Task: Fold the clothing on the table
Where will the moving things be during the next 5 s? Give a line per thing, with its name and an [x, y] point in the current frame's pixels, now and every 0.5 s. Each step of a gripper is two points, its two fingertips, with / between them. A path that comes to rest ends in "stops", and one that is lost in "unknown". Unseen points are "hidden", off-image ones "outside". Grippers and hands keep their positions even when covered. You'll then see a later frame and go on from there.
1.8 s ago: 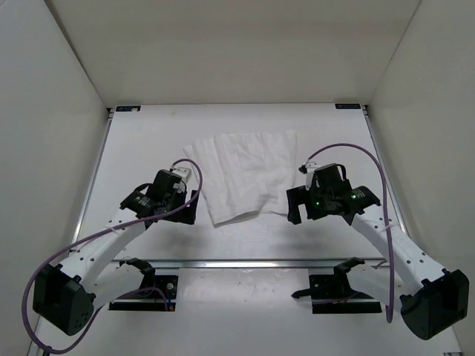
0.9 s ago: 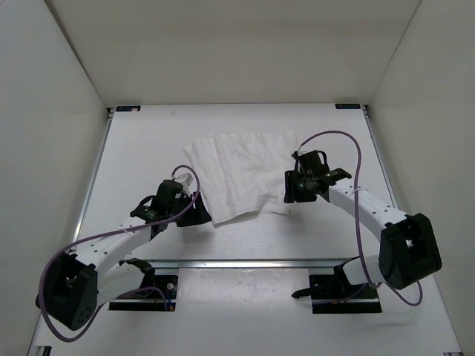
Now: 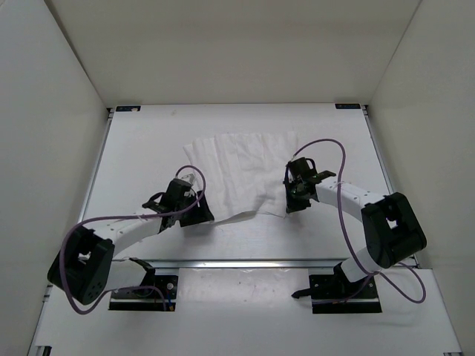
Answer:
white pleated skirt: [244, 174] [244, 174] [244, 173] [241, 173] [230, 195] [233, 131] [239, 159] [240, 188] [241, 187] [242, 190] [243, 205]
robot's left gripper: [199, 221]/[214, 218] [206, 215]/[221, 212] [211, 214]/[214, 213] [207, 184]/[207, 184] [188, 154]/[188, 154] [186, 92]/[186, 92] [190, 216]/[202, 213] [195, 225]/[207, 223] [212, 235]/[214, 235] [204, 223]/[205, 223] [200, 234]/[201, 234]
robot's right gripper: [287, 210]/[287, 210] [284, 211]/[290, 211] [285, 213]/[285, 213] [285, 187]/[285, 187] [286, 176]/[286, 176] [280, 98]/[280, 98] [283, 214]/[283, 214] [284, 219]/[284, 219] [284, 219]/[285, 219] [288, 222]/[288, 222] [297, 242]/[297, 242]

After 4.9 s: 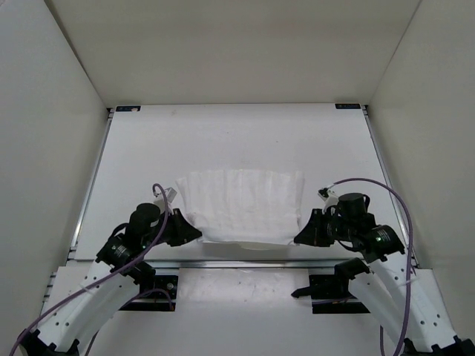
white pleated skirt: [243, 207] [242, 196] [243, 179] [243, 188] [242, 199] [244, 198] [245, 196] [250, 195] [255, 191] [249, 189] [242, 189]
robot's left gripper: [200, 234]/[200, 234] [197, 209]/[198, 209] [201, 183]/[201, 183] [198, 192]/[199, 192] [196, 207]/[197, 206] [191, 161]/[199, 151] [191, 198]/[202, 191] [184, 218]/[200, 210] [213, 212]/[214, 212] [218, 206]/[219, 206] [217, 206]/[219, 205]
robot's right gripper: [296, 240]/[296, 240] [297, 216]/[297, 216] [295, 183]/[295, 183] [299, 194]/[299, 194] [296, 212]/[296, 212] [292, 151]/[302, 160] [294, 197]/[311, 206] [293, 210]/[296, 212] [307, 196]/[307, 196] [261, 180]/[261, 180] [223, 197]/[223, 197]

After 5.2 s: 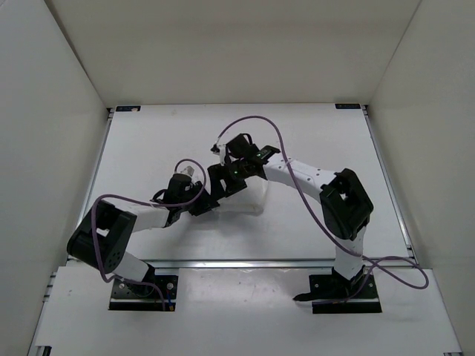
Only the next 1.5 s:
white pleated skirt: [238, 189] [236, 186] [234, 183] [232, 180]
robot's left gripper: [213, 207]/[219, 203] [194, 200]/[201, 194] [183, 203]/[198, 192] [189, 200]/[207, 192]
robot's right gripper: [213, 200]/[224, 196] [236, 174]/[236, 174] [226, 210]/[226, 210] [245, 177]/[247, 176]

